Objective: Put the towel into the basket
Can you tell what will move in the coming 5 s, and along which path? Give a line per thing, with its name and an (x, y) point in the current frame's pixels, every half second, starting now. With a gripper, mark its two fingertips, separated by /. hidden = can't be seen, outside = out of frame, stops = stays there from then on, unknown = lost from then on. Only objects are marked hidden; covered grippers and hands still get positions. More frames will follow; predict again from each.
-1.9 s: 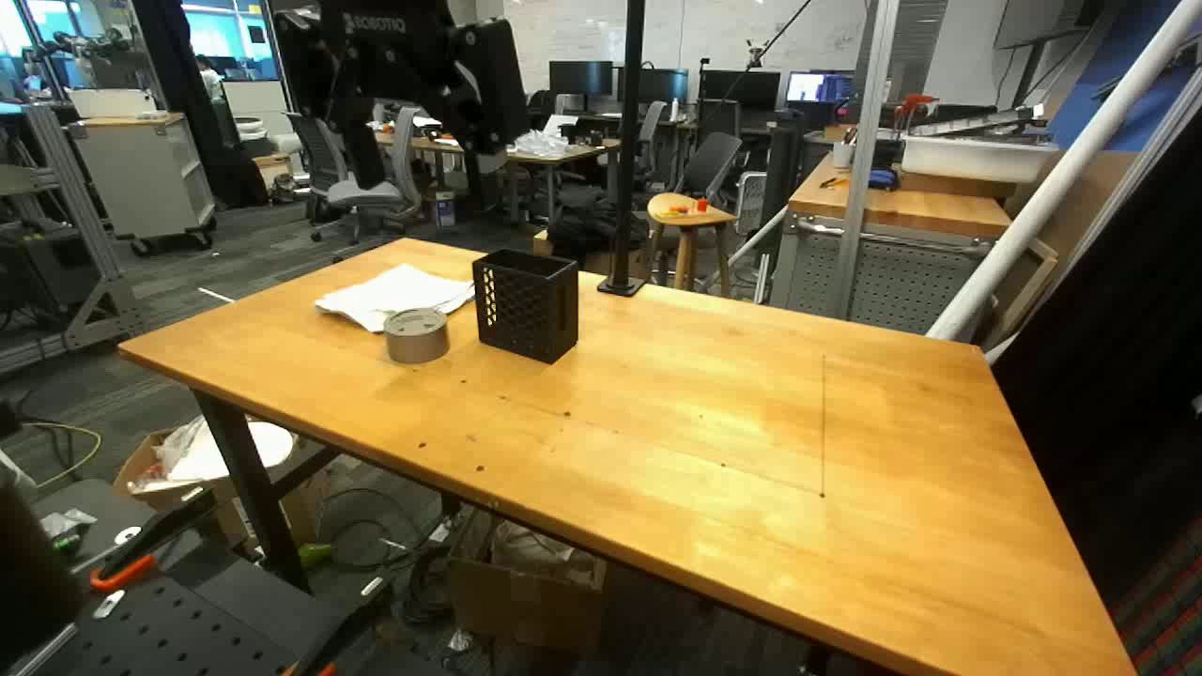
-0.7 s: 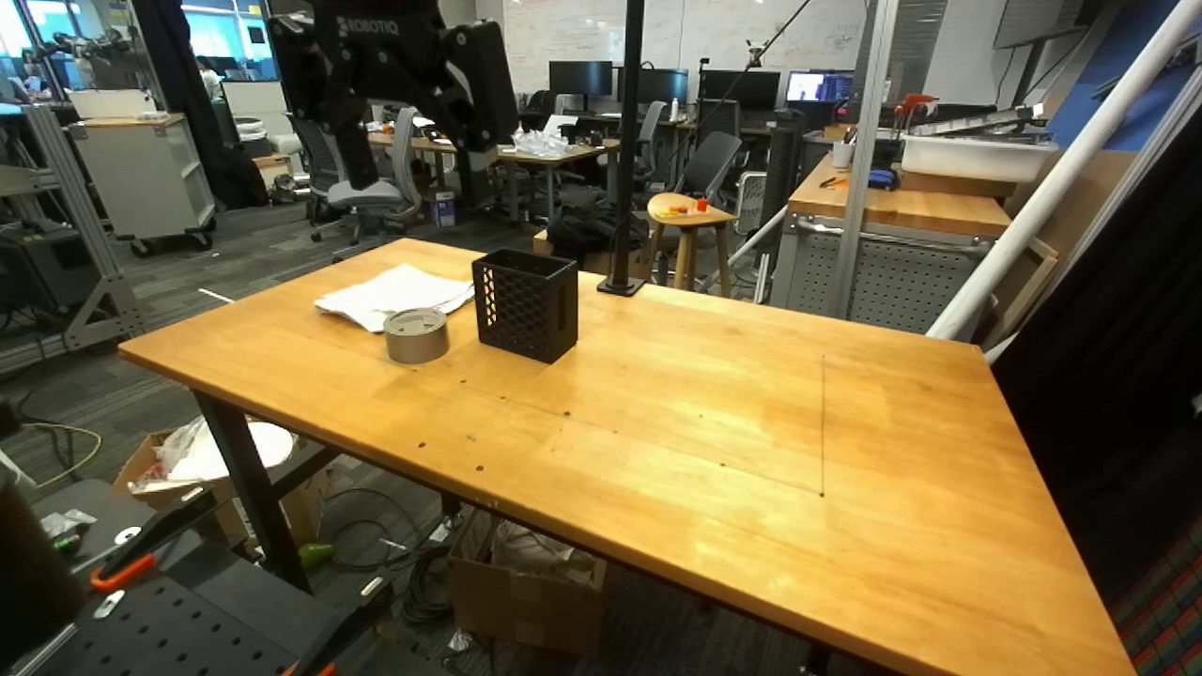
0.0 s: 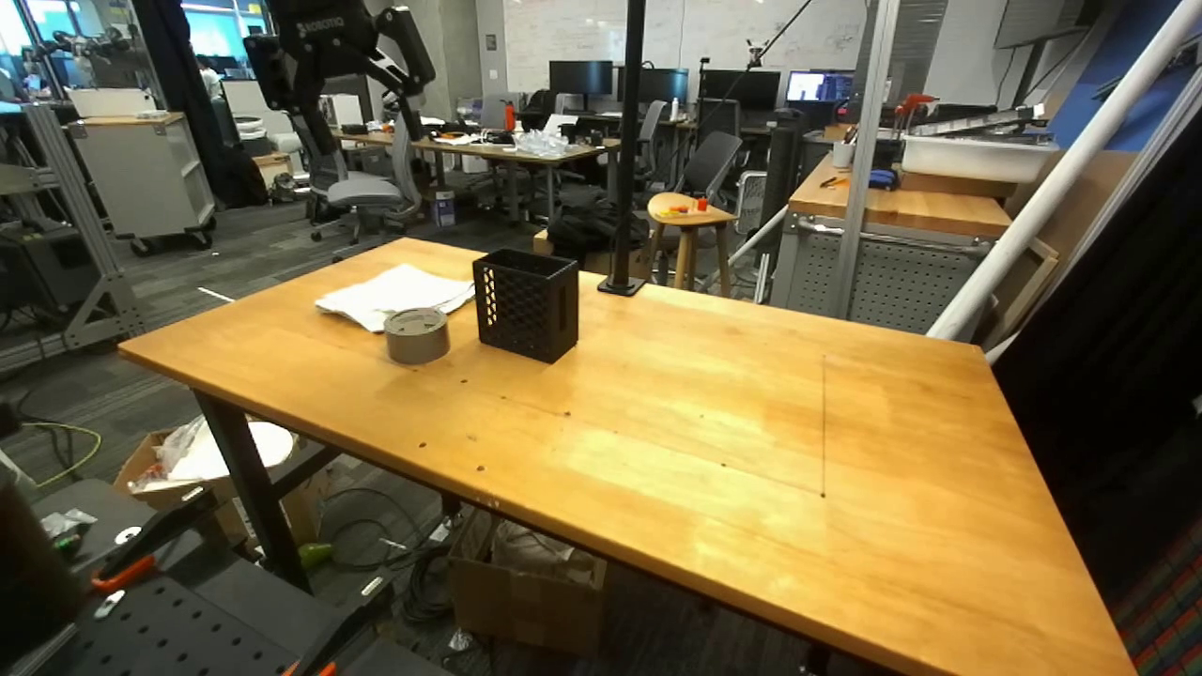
white towel: (394, 297) (394, 297) (394, 297) (394, 297) (394, 297) (394, 297) (390, 298) (383, 296) (389, 292) (424, 282) (475, 220)
gripper: (418, 139)/(336, 154) (427, 131)/(359, 147) (429, 165)/(369, 177) (429, 201)/(372, 211) (438, 233)/(386, 242) (455, 277)/(405, 281) (453, 314)/(403, 309) (434, 309)/(398, 300) (425, 302)/(416, 300) (442, 286)/(441, 285) (478, 213)/(476, 213)

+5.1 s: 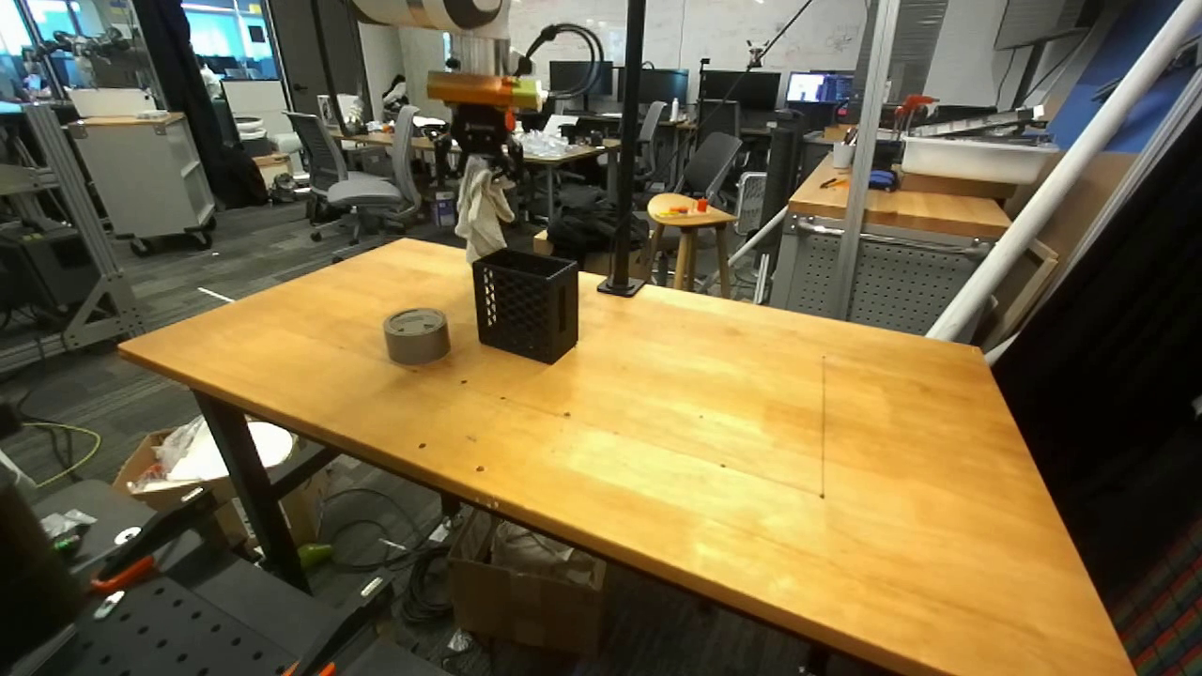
white towel: (483, 208) (528, 177) (537, 198) (530, 221) (517, 235) (512, 248) (511, 261) (516, 267) stops
gripper: (485, 202)/(483, 202) (535, 148)/(533, 148) (546, 173)/(545, 172) (534, 209)/(533, 209) (514, 224)/(513, 223) (498, 260)/(497, 260) (509, 266)/(507, 266) (524, 267)/(523, 267) (525, 287)/(524, 287) (515, 292)/(513, 292) (537, 272)/(501, 269)

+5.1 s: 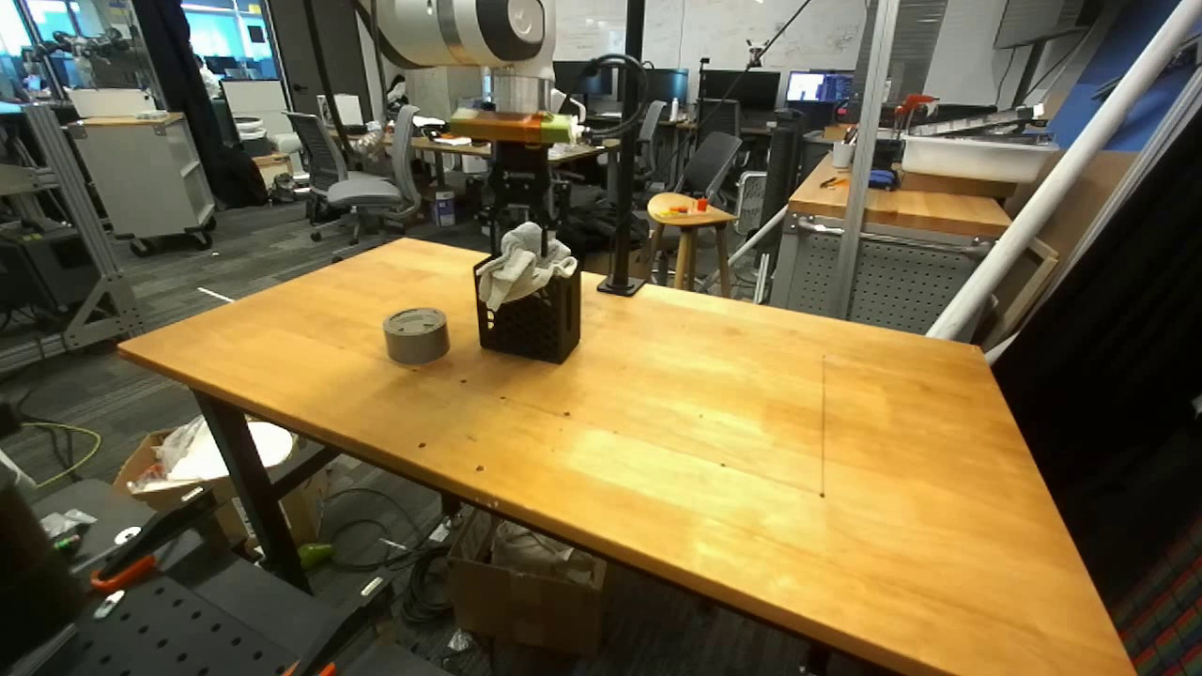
gripper: (545, 257)/(499, 255) (554, 211)/(499, 216) (533, 217)/(515, 219) (522, 242)/(521, 242) (522, 266)/(522, 266) (508, 295)/(507, 295) (505, 294)/(504, 294) (516, 274)/(515, 274) (526, 211)/(525, 211) (510, 209)/(509, 209) (498, 231)/(497, 232)

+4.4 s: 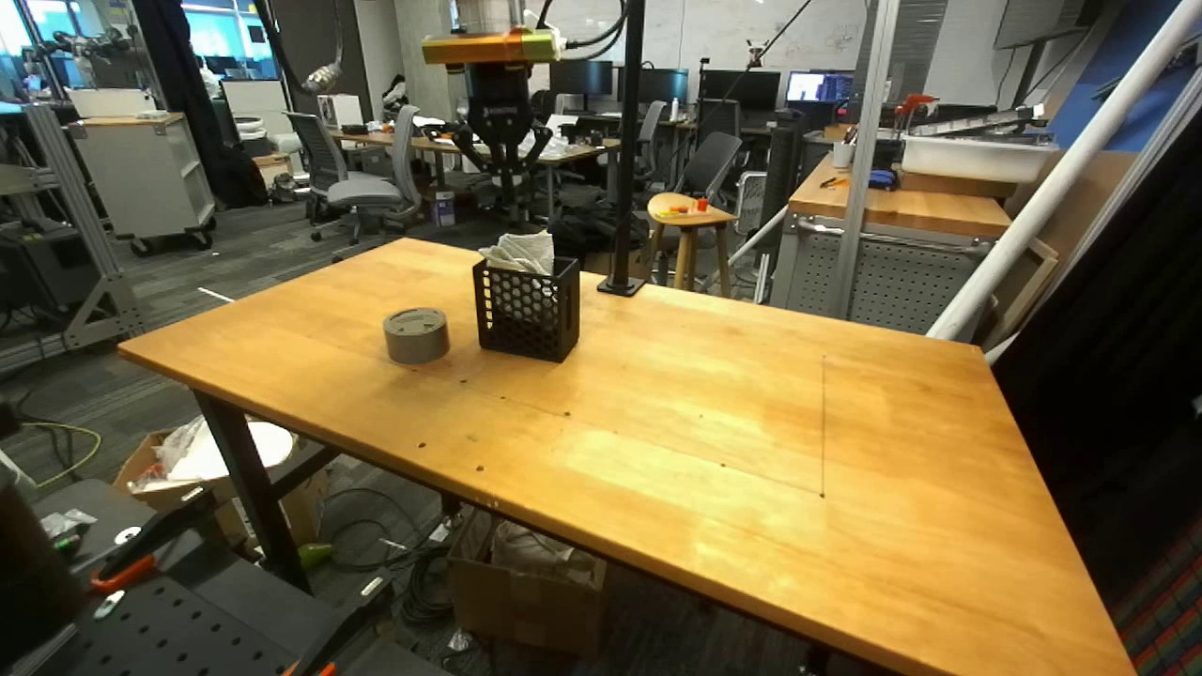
white towel: (522, 280) (522, 280) (522, 280) (523, 280) (524, 280) (526, 283) (526, 300) stops
gripper: (514, 205)/(513, 205) (498, 228)/(498, 228) (497, 245)/(496, 245) (499, 259)/(498, 259) (505, 264)/(504, 264) (514, 270)/(514, 270) (515, 299)/(515, 299) (513, 310)/(512, 310) (512, 303)/(511, 303) (526, 260)/(526, 260) (540, 201)/(540, 201)

